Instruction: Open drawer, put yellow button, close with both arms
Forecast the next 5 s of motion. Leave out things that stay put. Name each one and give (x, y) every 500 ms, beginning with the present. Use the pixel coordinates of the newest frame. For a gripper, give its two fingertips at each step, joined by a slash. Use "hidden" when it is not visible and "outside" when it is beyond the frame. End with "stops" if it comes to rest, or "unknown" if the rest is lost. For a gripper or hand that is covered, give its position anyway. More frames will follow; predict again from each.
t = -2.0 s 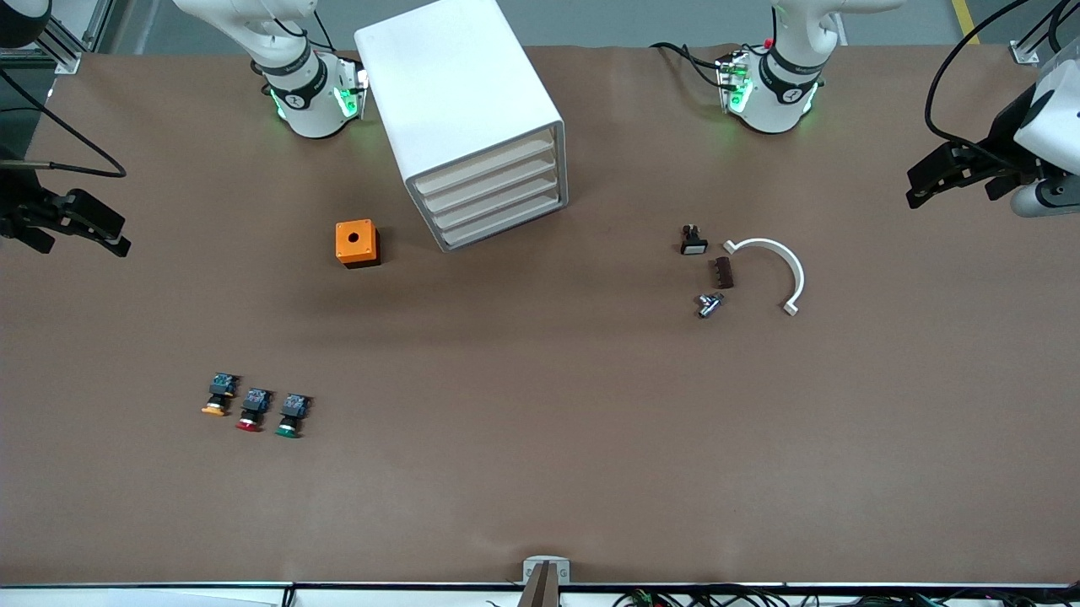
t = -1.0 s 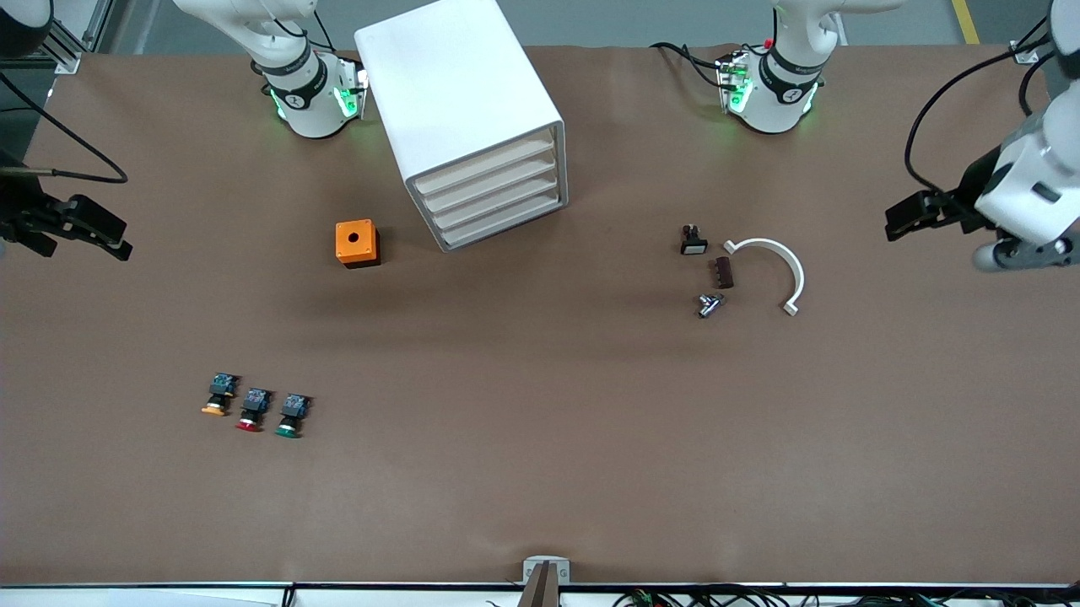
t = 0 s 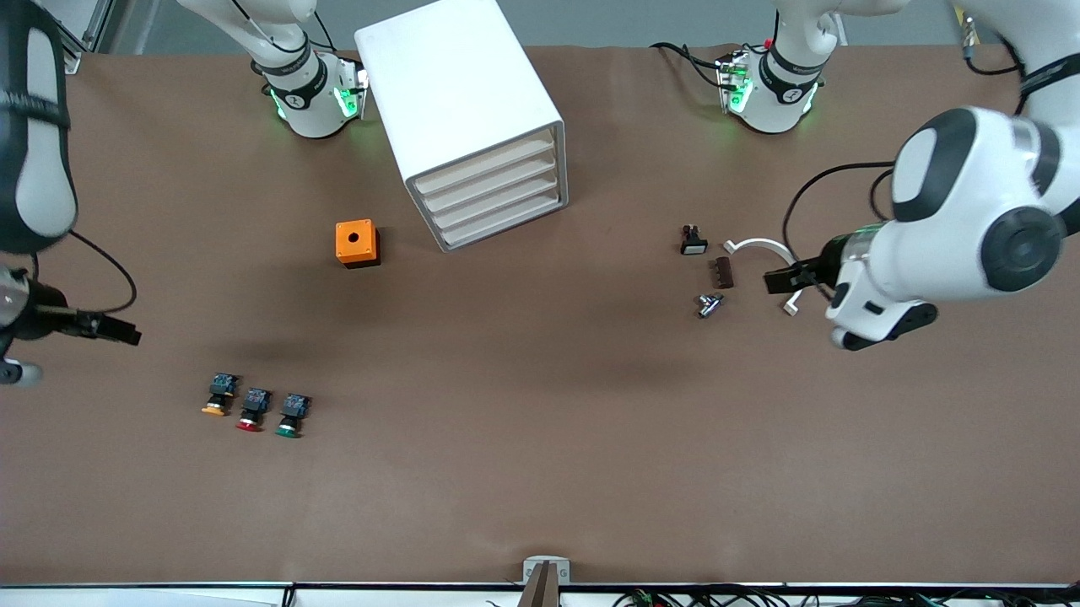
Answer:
yellow push button: (219, 395) (219, 395) (219, 395) (219, 395) (219, 395) (216, 395) (207, 401) (195, 403) (183, 397) (203, 379) (267, 342)
white drawer: (457, 96) (457, 96) (457, 96) (457, 96) (457, 96) (457, 96) (457, 96) (465, 112) (478, 140) (487, 161) (491, 170)
robot's left gripper: (768, 278)/(821, 258) (681, 273)/(725, 242) (632, 263)/(667, 226) (571, 239)/(590, 193) (531, 212)/(531, 175) (518, 192)/(512, 169) (506, 174)/(501, 156) (497, 156)/(495, 149) (513, 185)/(512, 181) (533, 219)/(533, 215) (547, 253)/(543, 225)
robot's right gripper: (81, 332)/(135, 340) (134, 360)/(180, 367) (181, 361)/(221, 368) (197, 371)/(237, 377) (203, 373)/(241, 378) (214, 376)/(232, 378) (208, 381)/(226, 383) (180, 397)/(199, 397) (173, 386)/(194, 385) (201, 357)/(222, 362) (280, 319)/(299, 330)

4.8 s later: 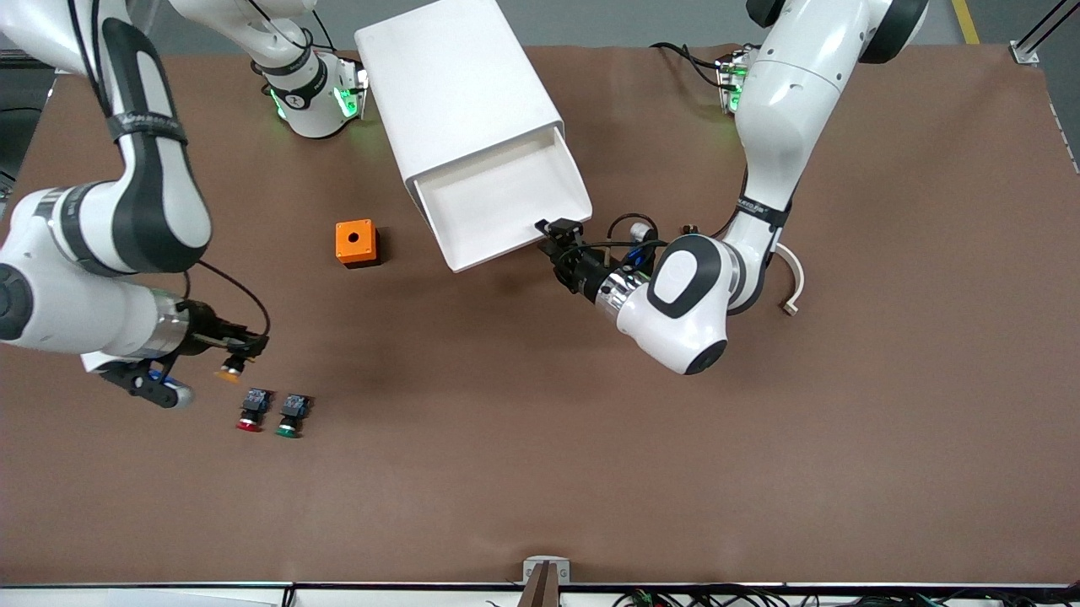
yellow push button: (235, 361) (325, 309) (415, 258) (465, 238) (503, 226) stops
robot's left gripper: (540, 241)/(538, 223) (574, 288)/(573, 246) (638, 332)/(640, 284) (690, 347)/(701, 297) (711, 344)/(738, 298) (719, 357)/(757, 321) (709, 353)/(753, 326) (691, 351)/(740, 333) (647, 328)/(700, 319) (606, 298)/(657, 291) (538, 268)/(587, 255)
robot's right gripper: (245, 332)/(264, 341) (348, 285)/(366, 299) (436, 230)/(451, 247) (498, 209)/(509, 228) (519, 206)/(528, 225) (514, 197)/(532, 236) (407, 234)/(436, 279) (241, 248)/(283, 286) (95, 255)/(149, 275) (66, 256)/(126, 262) (51, 262)/(116, 266)

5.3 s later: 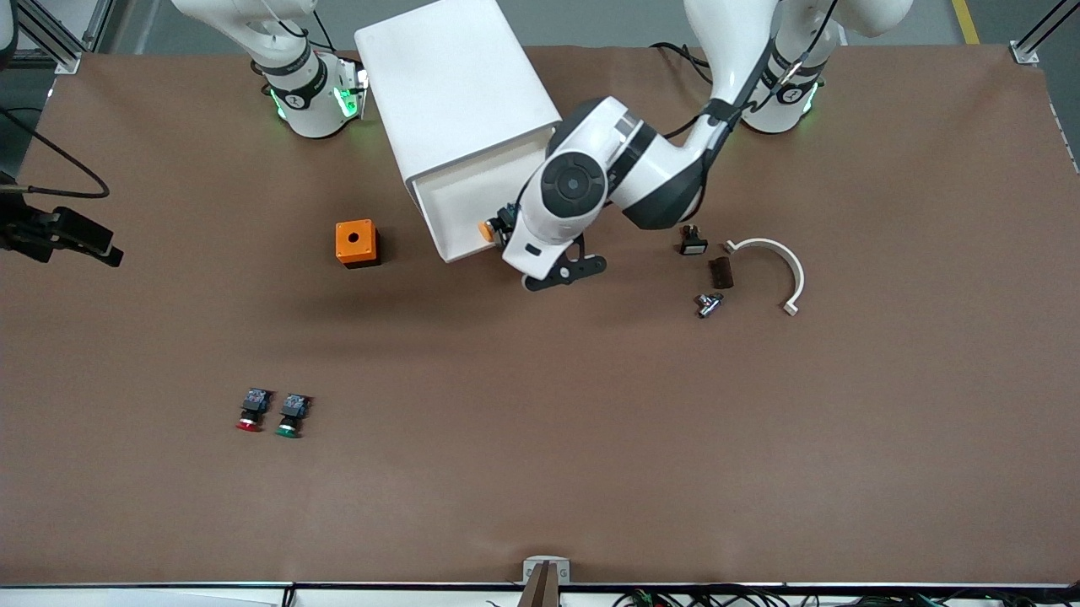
yellow push button: (501, 223) (485, 181) (479, 164) stops
white drawer: (484, 160) (465, 114) (458, 98) stops
robot's left gripper: (512, 243)/(560, 229) (489, 206)/(536, 194) (483, 189)/(529, 179) (480, 182)/(525, 172) (514, 237)/(560, 220) (608, 318)/(654, 293) (719, 352)/(769, 322) (861, 311)/(922, 288) (915, 248)/(982, 231) (890, 184)/(957, 172) (888, 179)/(956, 170)
robot's right gripper: (53, 256)/(118, 260) (71, 237)/(136, 238) (65, 230)/(130, 232) (65, 224)/(130, 225) (53, 219)/(122, 222) stops

